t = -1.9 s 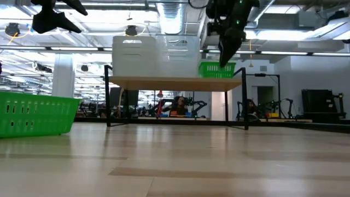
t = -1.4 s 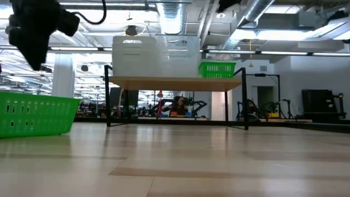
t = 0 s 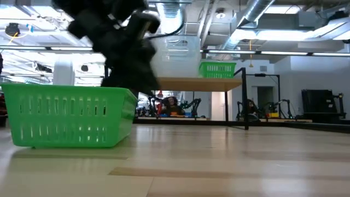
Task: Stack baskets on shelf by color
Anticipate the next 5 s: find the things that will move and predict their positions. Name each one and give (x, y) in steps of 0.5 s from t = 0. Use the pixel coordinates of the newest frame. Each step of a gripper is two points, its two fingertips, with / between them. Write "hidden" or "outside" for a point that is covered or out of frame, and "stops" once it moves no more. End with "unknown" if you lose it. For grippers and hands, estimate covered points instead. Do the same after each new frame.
green plastic basket: (70, 115) (70, 115) (70, 115) (70, 115) (70, 115) (86, 105) hidden (221, 2) (219, 20) (216, 50) (217, 54)
robot's left gripper: (152, 93)/(155, 88) outside outside outside outside outside outside outside outside outside outside
robot's right gripper: outside outside outside outside (60, 46)/(86, 60) (94, 123)/(107, 118) (136, 12)/(136, 12) outside (218, 35)/(218, 35) (213, 60)/(213, 60) (220, 60)/(220, 60)

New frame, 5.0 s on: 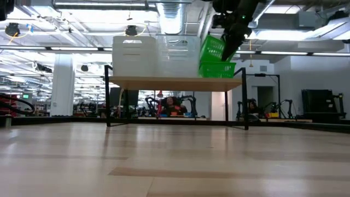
green plastic basket: (217, 54) (218, 56) (217, 63) (217, 67) stops
green plastic basket: hidden hidden hidden hidden hidden hidden hidden hidden (149, 55) (147, 79) (138, 117)
robot's left gripper: outside outside outside outside outside outside outside (8, 108)/(8, 108) (128, 79)/(128, 79) (133, 72)/(140, 61) (120, 76)/(134, 54)
robot's right gripper: (220, 60)/(220, 60) (221, 58)/(220, 59) (219, 58)/(217, 58) (219, 25)/(218, 29) outside outside outside outside outside outside outside/(185, 6)

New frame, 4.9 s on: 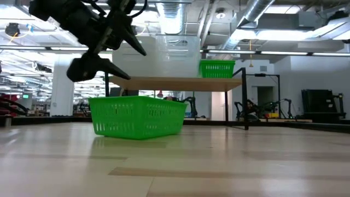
green plastic basket: (138, 117) (138, 117) (123, 106) (100, 110) (89, 115) (103, 113) (118, 82) (198, 19) (219, 25) (218, 45) (214, 56)
robot's left gripper: (130, 76)/(143, 55) (93, 53)/(105, 33) (88, 49)/(99, 27) (80, 52)/(90, 31) (71, 62)/(82, 43) (70, 63)/(81, 44) (69, 60)/(80, 40) (85, 16)/outside (89, 19)/outside stops
robot's right gripper: outside (115, 46)/(127, 59) (113, 92)/(129, 98) (95, 33)/(114, 49) (68, 68)/(86, 75) (80, 110)/(96, 111) (101, 84)/(101, 84) outside (232, 13)/(232, 13) (219, 40)/(219, 40) (219, 52)/(219, 52)

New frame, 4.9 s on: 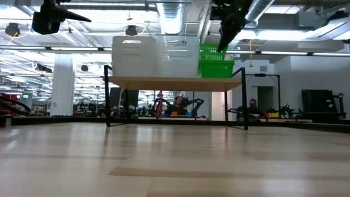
green plastic basket: (214, 56) (216, 56) (217, 54) (217, 52) (216, 50) (215, 58) (216, 65) stops
robot's left gripper: (90, 20)/outside (91, 21)/outside (91, 21)/outside (91, 21)/outside (91, 21)/outside (91, 23)/(97, 2) (91, 23)/(97, 2) (92, 15)/outside outside outside outside
robot's right gripper: (216, 51)/(216, 51) (221, 51)/(221, 51) (224, 46)/(224, 46) (224, 46)/(224, 46) (223, 45)/(222, 45) (223, 55)/(222, 55) (223, 55)/(222, 56) (225, 22)/(225, 25) outside outside outside

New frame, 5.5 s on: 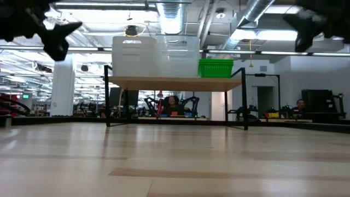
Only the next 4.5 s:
robot's left gripper: (79, 22)/outside (81, 38)/(69, 18) stops
robot's right gripper: (288, 1)/(276, 16) (281, 27)/(272, 39) (281, 38)/(272, 49) stops

